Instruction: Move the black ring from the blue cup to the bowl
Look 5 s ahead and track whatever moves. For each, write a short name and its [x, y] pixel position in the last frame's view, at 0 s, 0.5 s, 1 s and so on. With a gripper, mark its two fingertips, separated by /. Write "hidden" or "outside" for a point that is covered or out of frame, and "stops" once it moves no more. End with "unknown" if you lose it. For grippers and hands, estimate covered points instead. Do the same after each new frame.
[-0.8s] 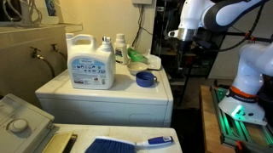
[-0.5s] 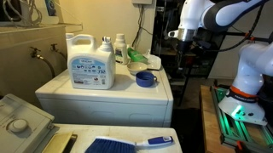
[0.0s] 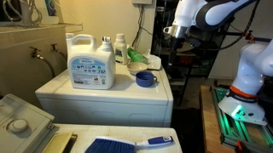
blue cup: [145, 79] [145, 79] [144, 79] [143, 79] [145, 73] [147, 67] [146, 61] [144, 55] [140, 52] stops
black ring: [145, 79] [145, 79] [144, 79] [143, 79] [145, 74] [147, 68] [146, 63] [143, 58] [140, 58] [142, 66] [139, 68]
gripper: [169, 64]/[169, 69] [158, 67]/[153, 71] [151, 74]/[146, 77] [147, 76]/[146, 77] [147, 72]/[147, 73] [150, 64]/[150, 64] [147, 55]/[146, 55] [143, 48]/[143, 48] [137, 44]/[137, 44] [141, 41]/[140, 42] [141, 47]/[141, 47]

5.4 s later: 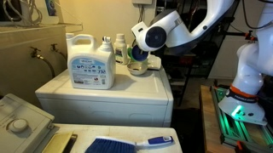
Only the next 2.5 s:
blue cup: [139, 53] [140, 58] [144, 69] [150, 78] [150, 79] [148, 80]
gripper: [140, 44]/[140, 44] [138, 48]/[138, 49] [144, 63]/[144, 64] [150, 72]/[150, 73] [149, 73]/[149, 76] [149, 59]/[148, 65]

